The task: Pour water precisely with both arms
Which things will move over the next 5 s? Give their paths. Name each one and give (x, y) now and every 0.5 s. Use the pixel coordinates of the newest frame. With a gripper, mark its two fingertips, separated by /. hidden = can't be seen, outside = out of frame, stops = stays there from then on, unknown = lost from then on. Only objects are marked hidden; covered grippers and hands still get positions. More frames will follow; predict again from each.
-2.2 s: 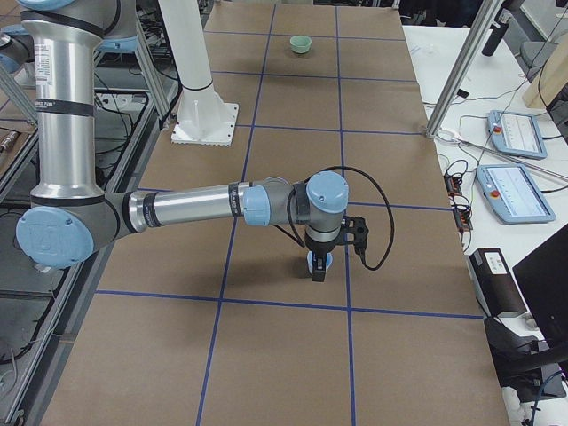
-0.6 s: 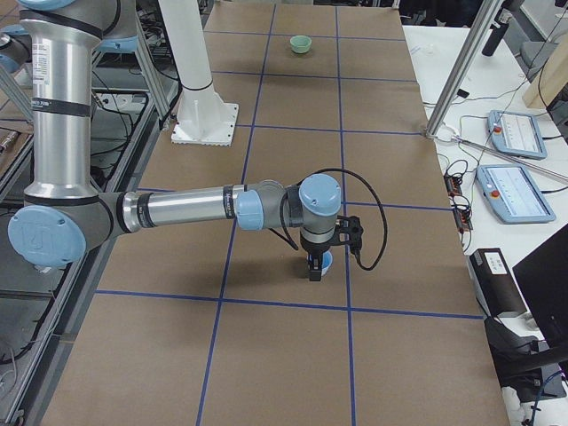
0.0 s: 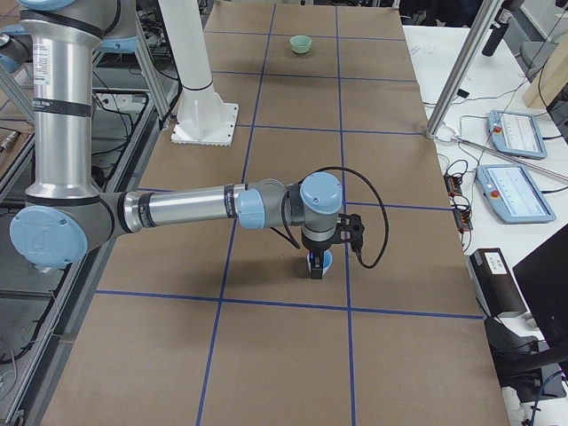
pale green bowl: (301, 43) (301, 43) (301, 43) (302, 44) (309, 47) (316, 50) (315, 73) (311, 106) (318, 115) (325, 124) (324, 125)
robot's left gripper: (302, 4)/(300, 9) (303, 18)/(301, 24) (302, 33)/(300, 39) (301, 39)/(300, 43) (305, 46)/(305, 46) (313, 46)/(313, 46) (307, 69)/(307, 70) (307, 102)/(307, 103) (316, 113)/(316, 113) (320, 118)/(321, 118) (319, 108)/(323, 115)

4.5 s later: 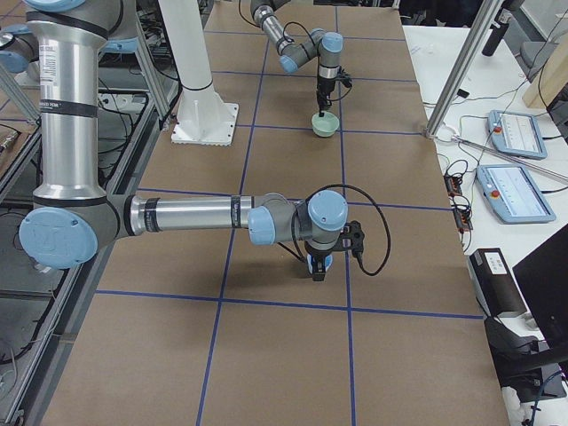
light blue cup: (319, 264) (319, 264) (319, 264) (319, 264) (319, 264) (319, 264) (319, 264) (319, 264) (320, 263) (321, 261) (328, 243)
robot's left gripper: (320, 118)/(320, 118) (319, 108)/(323, 115) (310, 85)/(316, 91) (312, 80)/(319, 86) stops
robot's right gripper: (314, 244)/(316, 274) (315, 242)/(317, 272) (308, 241)/(316, 269) (294, 264)/(308, 290) (297, 257)/(312, 281) (297, 252)/(313, 274) (299, 254)/(315, 275) (307, 253)/(324, 273) (311, 254)/(327, 274) (313, 252)/(328, 271) (320, 246)/(332, 261)

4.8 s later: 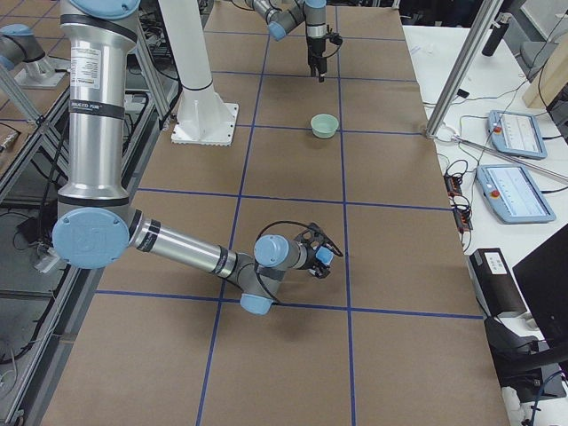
light blue cup: (321, 259) (336, 222) (349, 186) (339, 166) (329, 146) (322, 130) (324, 127) (326, 125) (326, 123) stops
robot's left gripper: (313, 79)/(320, 85) (314, 74)/(321, 79) (315, 58)/(317, 65) (317, 51)/(317, 59) stops
robot's right gripper: (315, 253)/(328, 268) (336, 225)/(347, 239) (345, 181)/(355, 193) (331, 140)/(341, 147) (321, 131)/(330, 134) (319, 131)/(328, 132) (321, 129)/(331, 128) (322, 127)/(334, 125) (324, 127)/(336, 123) stops

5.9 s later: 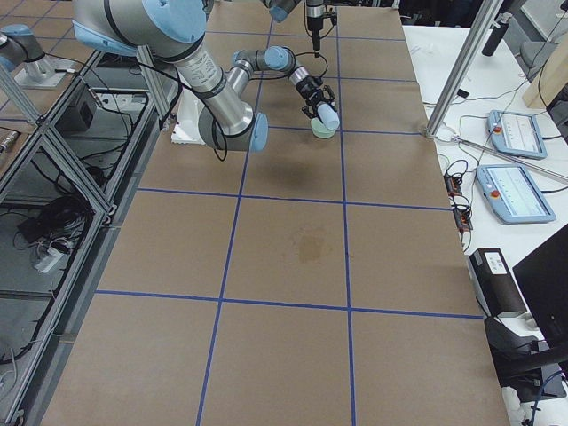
light blue cup: (328, 116) (328, 114) (329, 132) (330, 162) (331, 192) (326, 212) (315, 222) (305, 232) (301, 235) (298, 237) (296, 239)
robot's right gripper: (324, 124)/(336, 114) (325, 123)/(336, 113) (324, 120)/(333, 113) (328, 137)/(337, 139) (331, 176)/(338, 186) (327, 213)/(331, 229) (316, 220)/(319, 237) (304, 224)/(307, 241) (299, 228)/(302, 244) (298, 229)/(301, 248) (297, 230)/(301, 250)

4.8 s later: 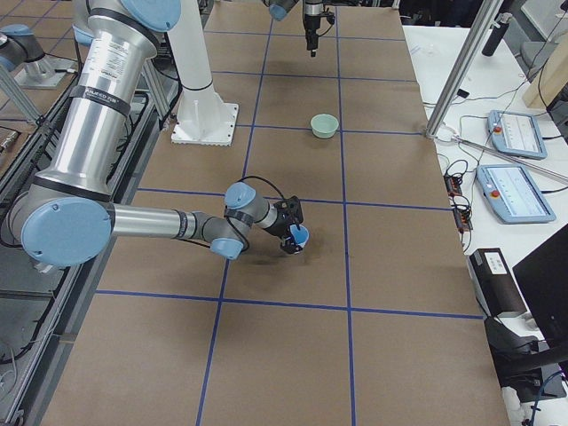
pale green bowl: (324, 126) (324, 126) (324, 126) (324, 126) (324, 126) (324, 126) (324, 126) (320, 114) (314, 99) (309, 85) (302, 73)
robot's left gripper: (308, 54)/(312, 60) (308, 54)/(312, 60) (308, 54)/(312, 60) (311, 62)/(317, 68) (316, 88)/(322, 94) (316, 105)/(320, 114) (315, 113)/(318, 121) (316, 118)/(317, 121) (317, 109)/(317, 109) (305, 77)/(305, 77) (298, 52)/(298, 52)
robot's right gripper: (298, 230)/(301, 249) (297, 228)/(301, 250) (299, 224)/(303, 246) (312, 223)/(314, 247) (338, 222)/(342, 248) (341, 227)/(349, 254) (338, 230)/(348, 257) stops

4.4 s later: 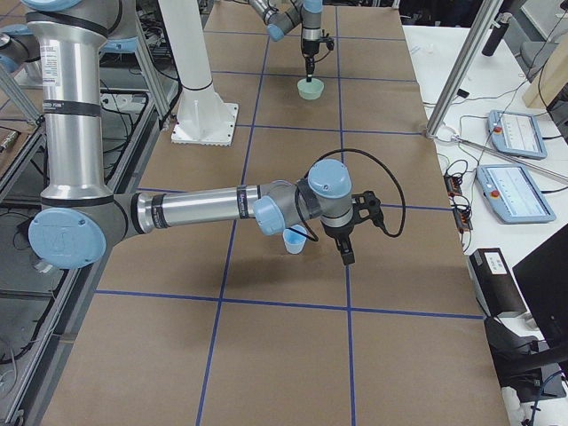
pale green bowl: (311, 89) (304, 77) (297, 65) (292, 55) stops
robot's left gripper: (309, 86)/(309, 87) (300, 56)/(299, 56) (294, 51)/(294, 51) (291, 51)/(291, 52) (291, 52)/(291, 53) (292, 50)/(292, 53) (305, 28)/(304, 33) outside/(314, 5) outside/(312, 1) outside/(310, 3) outside/(310, 5)
robot's right gripper: (338, 231)/(348, 259) (338, 232)/(348, 260) (338, 232)/(347, 259) (338, 231)/(347, 259) (338, 231)/(347, 259) (338, 230)/(347, 258) (339, 228)/(349, 256) (333, 237)/(339, 265) (322, 247)/(325, 278) (318, 251)/(320, 282) (316, 255)/(318, 286)

